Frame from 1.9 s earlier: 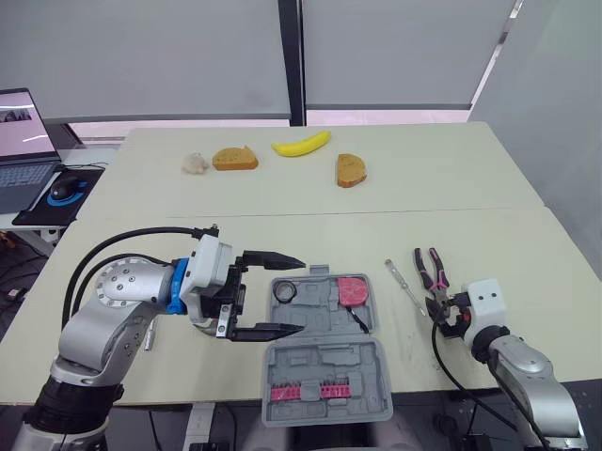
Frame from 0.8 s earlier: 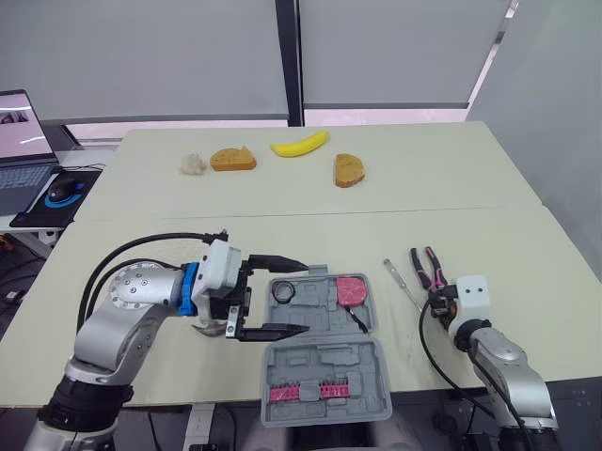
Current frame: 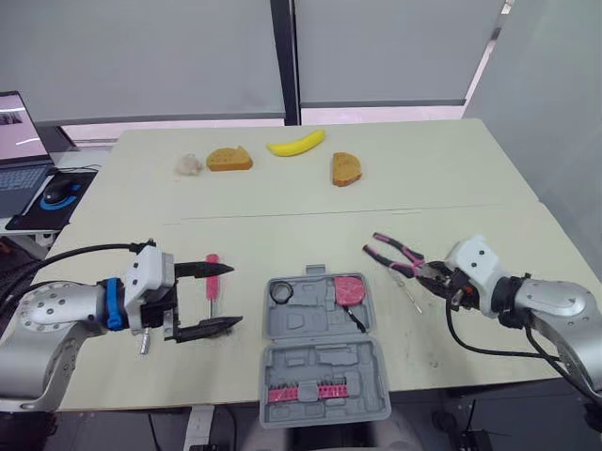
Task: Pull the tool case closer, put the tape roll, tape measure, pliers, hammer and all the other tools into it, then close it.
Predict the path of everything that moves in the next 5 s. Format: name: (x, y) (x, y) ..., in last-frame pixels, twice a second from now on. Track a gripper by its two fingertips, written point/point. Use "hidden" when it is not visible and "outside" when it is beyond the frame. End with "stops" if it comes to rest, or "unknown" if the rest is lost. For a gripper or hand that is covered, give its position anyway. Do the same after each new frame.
pink and black pliers: (403, 260) (343, 299) (311, 308) (306, 315) stops
left gripper: (234, 269)/(243, 318) (226, 303)/(222, 360) (229, 312)/(222, 369) (234, 306)/(229, 362) (240, 305)/(235, 361) (241, 305)/(236, 361) (240, 305)/(236, 361) (236, 305)/(234, 359) (220, 311)/(226, 353) (225, 356)/(227, 365) (257, 351)/(258, 354)
right gripper: (417, 274)/(420, 266) (365, 304)/(365, 295) (331, 312)/(331, 304) (325, 319)/(325, 311) (321, 328)/(322, 307) (302, 328)/(304, 305) (296, 327)/(298, 312) (301, 318)/(302, 313) (335, 294)/(335, 292) (398, 333)/(398, 330) (397, 339)/(397, 336)

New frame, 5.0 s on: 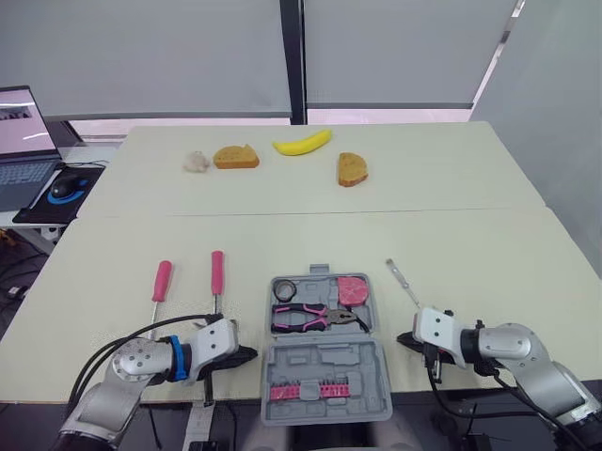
pink and black pliers: (309, 319) (314, 317) (315, 310) (314, 290) (315, 285) stops
grey tool case: (325, 350) (327, 349) (327, 340) (327, 318) (326, 312) stops
black tape roll: (283, 291) (288, 289) (290, 283) (290, 267) (291, 261) stops
pink tape measure: (352, 291) (355, 290) (356, 286) (353, 268) (354, 264) stops
left gripper: (257, 351)/(258, 354) (270, 338)/(271, 341) (279, 328)/(280, 331) (281, 307)/(282, 310) (282, 301)/(283, 303) (282, 297)/(283, 299) (281, 297)/(282, 299) (274, 298)/(275, 301) (213, 280)/(215, 284) (131, 296)/(148, 323) (91, 303)/(116, 335)
right gripper: (397, 339)/(397, 336) (379, 333)/(379, 330) (371, 328)/(372, 325) (368, 305)/(369, 303) (367, 302)/(368, 299) (366, 300)/(367, 297) (366, 300)/(367, 297) (376, 302)/(377, 299) (419, 291)/(420, 288) (465, 302)/(472, 275) (470, 296)/(477, 254)

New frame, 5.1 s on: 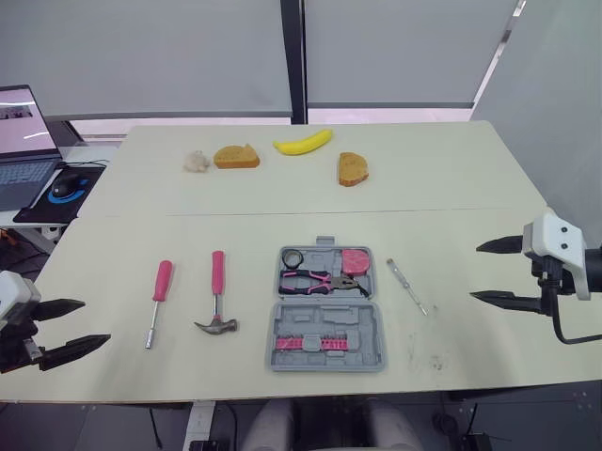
clear tester screwdriver: (404, 285) (404, 285) (404, 285) (404, 285) (404, 285) (404, 285) (404, 285) (404, 284) (401, 280) (378, 284) (335, 303)
left gripper: (86, 303)/(111, 335) (95, 298)/(121, 331) (82, 308)/(108, 341) (92, 310)/(118, 344) (150, 297)/(167, 338) (208, 284)/(217, 332) (266, 272)/(266, 326) (270, 270)/(270, 325) (267, 272)/(267, 325) (256, 280)/(255, 332) (245, 294)/(242, 346)
right gripper: (469, 294)/(476, 249) (468, 296)/(472, 252) (469, 304)/(473, 260) (473, 308)/(478, 265) (448, 302)/(458, 272) (422, 296)/(439, 278) (397, 290)/(420, 285) (399, 286)/(411, 282) (398, 282)/(403, 278) (376, 287)/(380, 282) (333, 305)/(335, 301)

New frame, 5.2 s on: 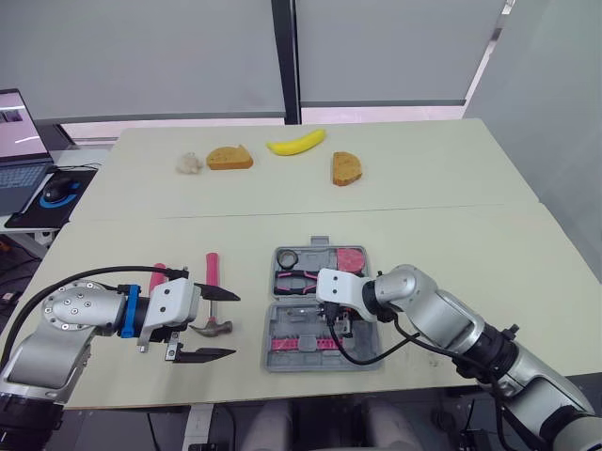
left gripper: (241, 300)/(236, 351) (241, 301)/(237, 352) (241, 301)/(237, 352) (244, 301)/(239, 353) (245, 301)/(241, 353) (190, 312)/(199, 353) (120, 326)/(145, 353) (65, 336)/(102, 353) (67, 332)/(103, 350) (127, 284)/(160, 309) (157, 287)/(181, 304)
right gripper: (316, 313)/(317, 308) (312, 313)/(313, 308) (309, 312)/(310, 306) (306, 306)/(307, 302) (306, 310)/(307, 306) (346, 312)/(347, 300) (395, 313)/(397, 292) (435, 317)/(437, 284) (439, 333)/(440, 282) (414, 322)/(417, 272) (392, 321)/(393, 269)

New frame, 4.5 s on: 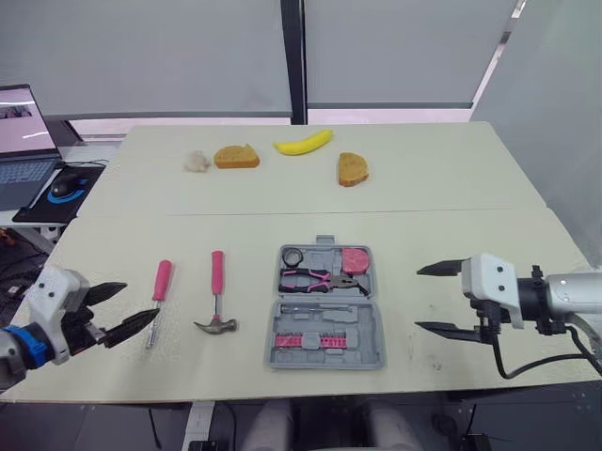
pink-handled hammer: (215, 295) (215, 295) (214, 294) (216, 297) (226, 309) (232, 313) (232, 313) (231, 313) (227, 315) (223, 315) (210, 311)
left gripper: (127, 284)/(160, 309) (157, 287)/(181, 304) (187, 291)/(202, 298) (213, 297)/(221, 297) (224, 309)/(231, 310) (224, 314)/(238, 315) (208, 310)/(236, 318) (217, 282)/(214, 320) (243, 315)/(206, 321) (234, 337)/(217, 335) (230, 328)/(218, 329)
right gripper: (414, 322)/(417, 272) (392, 321)/(393, 269) (371, 319)/(369, 266) (354, 319)/(350, 265) (356, 323)/(352, 269) (357, 325)/(352, 271) (358, 327)/(353, 272) (351, 337)/(349, 279) (342, 339)/(340, 281) (338, 341)/(337, 283) (336, 340)/(335, 283)

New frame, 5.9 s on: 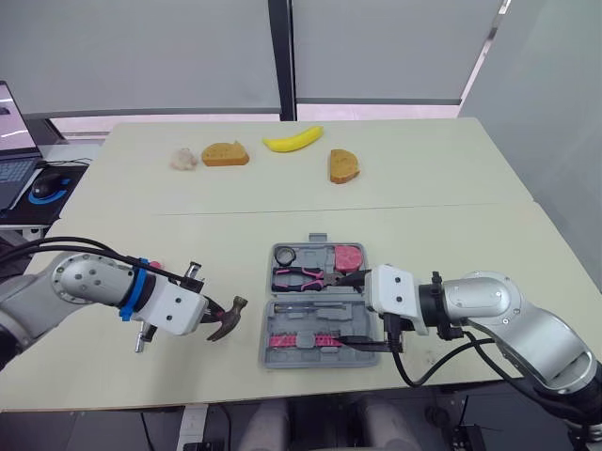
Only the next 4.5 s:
pink-handled hammer: (185, 304) (200, 304) (214, 303) (223, 302) (224, 302) (224, 302) (222, 303) (226, 284) (303, 312) (319, 328)
left gripper: (224, 313)/(221, 319) (225, 298)/(225, 303) (225, 284)/(230, 287) (223, 276)/(236, 279) (217, 277)/(246, 282) (217, 278)/(247, 284) (225, 280)/(236, 283) (245, 264)/(249, 268) (335, 307)/(334, 316) (347, 325)/(345, 332)
right gripper: (333, 339)/(333, 283) (330, 334)/(330, 279) (327, 328)/(328, 276) (322, 324)/(324, 272) (314, 320)/(317, 267) (310, 318)/(314, 265) (313, 318)/(317, 266) (338, 325)/(344, 271) (404, 359)/(401, 303) (407, 366)/(404, 310)

